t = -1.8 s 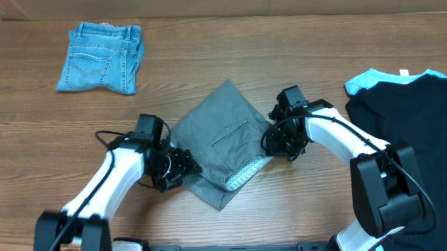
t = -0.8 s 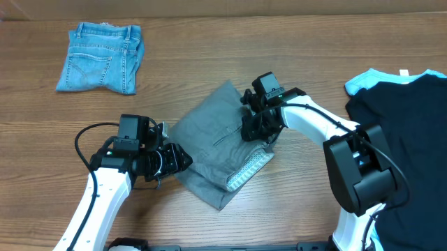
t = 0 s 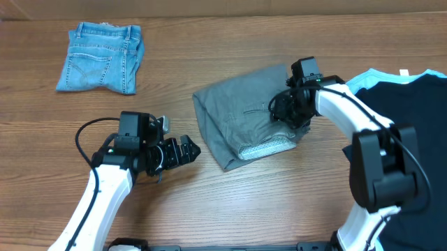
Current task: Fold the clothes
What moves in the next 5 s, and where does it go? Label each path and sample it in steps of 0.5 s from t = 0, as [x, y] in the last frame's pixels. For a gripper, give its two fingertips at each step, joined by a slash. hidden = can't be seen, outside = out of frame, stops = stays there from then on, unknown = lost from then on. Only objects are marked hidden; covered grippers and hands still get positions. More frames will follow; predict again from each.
folded grey shorts: [248, 116] [247, 117] [248, 117] [252, 117] [247, 115] [193, 87] [150, 60] [106, 32] [97, 56] [93, 61] [93, 61]
robot's left gripper: [173, 161]/[199, 150] [187, 151]/[209, 140] [214, 132]/[230, 122] [239, 128]/[249, 122] [237, 131]/[238, 130] [180, 69]/[180, 68] [107, 17]/[108, 15] [98, 22]/[99, 21] [69, 86]/[70, 60] [58, 113]/[68, 86] [67, 75]/[68, 74]
robot's right gripper: [272, 117]/[284, 121] [274, 128]/[277, 128] [273, 130]/[276, 131] [273, 130]/[276, 131] [271, 133]/[290, 137] [287, 101]/[311, 106] [287, 105]/[311, 110] [289, 115]/[313, 121] [289, 116]/[313, 121] [289, 114]/[313, 120] [288, 108]/[311, 113]

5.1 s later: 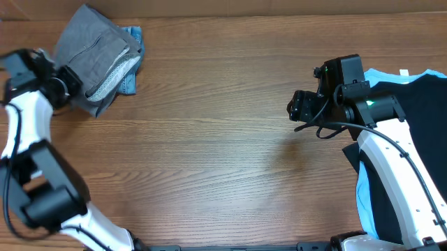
robot's left gripper: [79, 83]/[79, 83] [89, 91]/[95, 85] [68, 99]/[115, 91] [50, 138]/[107, 130] [50, 139]/[106, 131] [49, 139]/[105, 131] [49, 139]/[105, 131] [49, 139]/[105, 131] [49, 139]/[105, 131] [49, 140]/[106, 131] [46, 114]/[103, 108]
robot's right gripper: [288, 109]/[311, 114] [290, 103]/[309, 106] [310, 92]/[340, 90] [311, 99]/[351, 95] [316, 97]/[359, 94] [351, 106]/[398, 108] [326, 143]/[361, 144] [318, 141]/[351, 142] stops

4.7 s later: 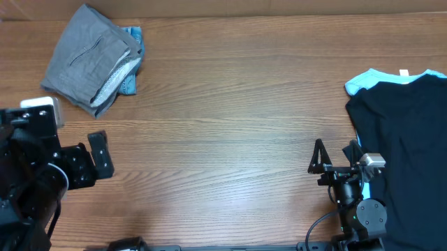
robot's left gripper: [49, 143]/[105, 134] [70, 125]/[121, 122] [103, 155]/[144, 154] [115, 155]/[152, 155] stops

